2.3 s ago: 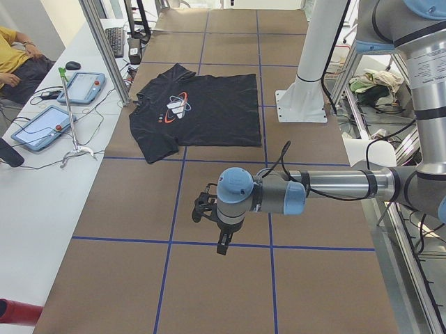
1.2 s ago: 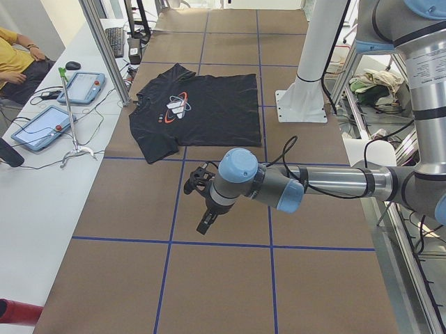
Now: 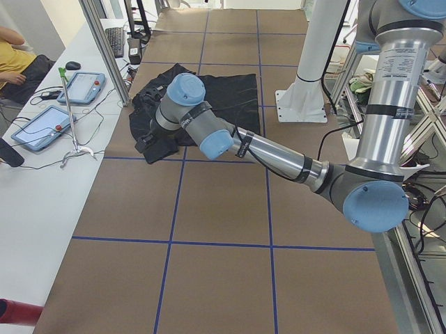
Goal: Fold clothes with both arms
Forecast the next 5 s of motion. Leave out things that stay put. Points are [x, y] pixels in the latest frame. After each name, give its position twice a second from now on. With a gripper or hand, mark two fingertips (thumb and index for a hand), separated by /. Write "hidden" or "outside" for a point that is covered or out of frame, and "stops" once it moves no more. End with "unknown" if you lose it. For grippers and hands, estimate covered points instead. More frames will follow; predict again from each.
robot's left gripper: [142, 150]/[163, 136] [151, 136]/[170, 124] [155, 136]/[173, 124] stops
robot's right gripper: [206, 3]/outside [196, 19]/[193, 14] [184, 38]/[183, 32] [179, 54]/[178, 48] [178, 62]/[178, 55] [178, 66]/[178, 60] [178, 67]/[178, 62] [178, 67]/[178, 63] [177, 65]/[177, 65] [174, 62]/[174, 62] [169, 70]/[169, 69]

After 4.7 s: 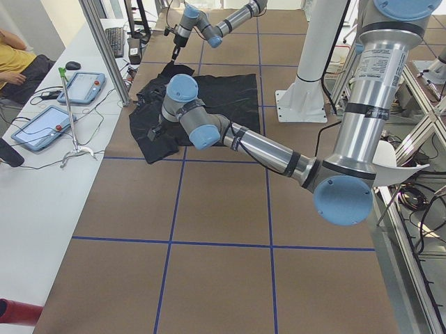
robot's left gripper: [156, 138]/[174, 127] [156, 138]/[174, 127] [156, 138]/[174, 126] [156, 138]/[174, 126] [142, 141]/[159, 128] [135, 146]/[147, 133] [136, 152]/[145, 140] [139, 159]/[147, 147] [145, 160]/[150, 151] [146, 163]/[150, 155] [147, 164]/[150, 157]
robot's right gripper: [172, 64]/[172, 64] [168, 75]/[168, 75] [170, 84]/[170, 84] [170, 88]/[172, 84] [169, 76]/[174, 69] [179, 51]/[181, 44] [190, 34]/[190, 28] stops

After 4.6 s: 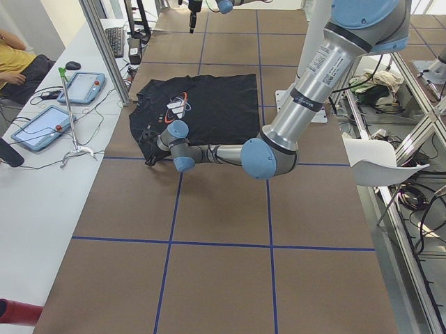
hand on the left: [24, 77]/[21, 83] [24, 77]/[21, 83] [24, 77]/[21, 83] [24, 77]/[21, 83] [24, 77]/[21, 83] [24, 77]/[21, 83] [23, 79]/[20, 86] [21, 84]/[17, 90] [22, 85]/[17, 91] [23, 88]/[18, 94] [24, 92]/[19, 98]
hand on the right: outside outside outside outside outside [6, 15]/[6, 10] [23, 27]/[24, 23] [55, 49]/[58, 47] [61, 54]/[65, 52] stops
robot's left gripper: [147, 163]/[150, 155] [147, 163]/[150, 157] [148, 163]/[149, 159] [148, 157]/[148, 157] [147, 140]/[147, 140] [158, 119]/[158, 119] [165, 111]/[165, 111] [165, 110]/[165, 106] [173, 105]/[178, 91] [192, 95]/[197, 80] [216, 101]/[220, 84]
robot's right gripper: [191, 33]/[191, 27] [191, 33]/[191, 27] [191, 33]/[191, 27] [191, 33]/[191, 27] [191, 33]/[191, 27] [191, 33]/[191, 27] [191, 33]/[191, 27] [191, 34]/[191, 27] [192, 35]/[193, 29] [202, 43]/[203, 38] [223, 51]/[224, 45]

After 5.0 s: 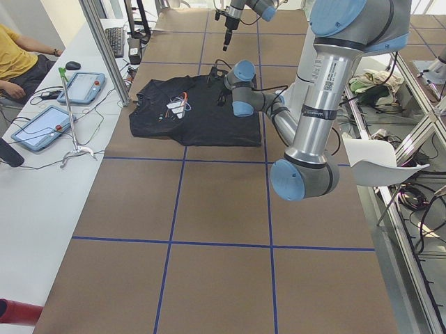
hand on the left: [24, 93]/[19, 98] outside outside outside outside outside outside outside [50, 68]/[53, 72] [44, 52]/[45, 53] [37, 35]/[36, 33]
hand on the right: [60, 55]/[63, 54] outside outside outside outside [61, 54]/[64, 52] outside outside outside outside [35, 31]/[36, 26]
robot's left gripper: [218, 103]/[222, 87] [238, 132]/[241, 116] [248, 143]/[251, 128] [252, 145]/[254, 133] [254, 146]/[256, 136] [256, 146]/[257, 139] [257, 144]/[257, 144] [258, 143]/[258, 142] stops
robot's right gripper: [225, 51]/[225, 46] [241, 56]/[241, 50] [245, 58]/[245, 51] [245, 58]/[245, 51] [245, 58]/[245, 51] [245, 58]/[245, 51] [245, 58]/[245, 51] [245, 59]/[245, 52] [246, 66]/[246, 60] [250, 72]/[252, 67] [252, 76]/[254, 71]

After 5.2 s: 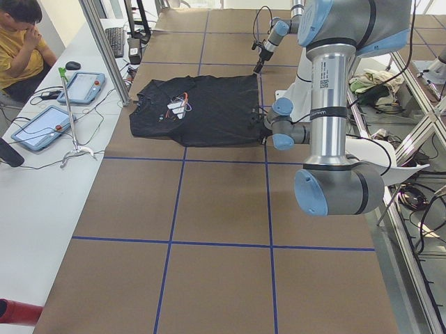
black printed T-shirt: [199, 111] [199, 111] [199, 111] [199, 111] [199, 111] [199, 111] [199, 111] [199, 110] [202, 109] [213, 107] [224, 104]
hand on the left: [35, 29]/[33, 26] [42, 55]/[42, 55] [47, 74]/[49, 77] stops
robot's left gripper: [258, 141]/[258, 140] [259, 141]/[259, 140] [259, 141]/[259, 140] [259, 141]/[259, 141] [259, 141]/[259, 141] [259, 141]/[259, 140] [258, 141]/[259, 140] [258, 141]/[259, 140] [261, 131]/[262, 130] [275, 106]/[275, 105] [285, 95]/[285, 94]
robot's right gripper: [253, 77]/[254, 72] [256, 78]/[257, 74] [257, 78]/[257, 76] [257, 78]/[257, 76] [255, 77]/[255, 76] [253, 77]/[253, 75] [253, 77]/[253, 75] [253, 76]/[253, 76] [252, 69]/[252, 69] [267, 54]/[267, 54] [280, 45]/[280, 45]

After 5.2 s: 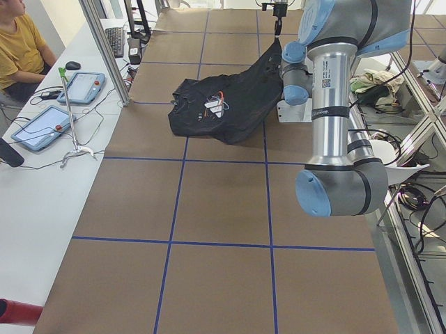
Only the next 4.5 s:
black printed T-shirt: [228, 103] [220, 105] [213, 107] [207, 108] [205, 109] stops
robot's left gripper: [281, 96]/[281, 95] [245, 105]/[245, 105] [221, 103]/[222, 103] [205, 102]/[205, 102] [186, 112]/[186, 112] [177, 128]/[177, 128] [174, 135]/[175, 135] [173, 132]/[177, 127] [185, 123]/[194, 111] [205, 129]/[213, 116]
robot's right gripper: [274, 43]/[274, 43] [248, 51]/[248, 51] [230, 46]/[231, 46] [216, 44]/[216, 44] [204, 48]/[204, 48] [198, 59]/[198, 58] [198, 61]/[198, 61] [197, 62]/[199, 58] [198, 57]/[201, 51] [199, 55]/[202, 49]

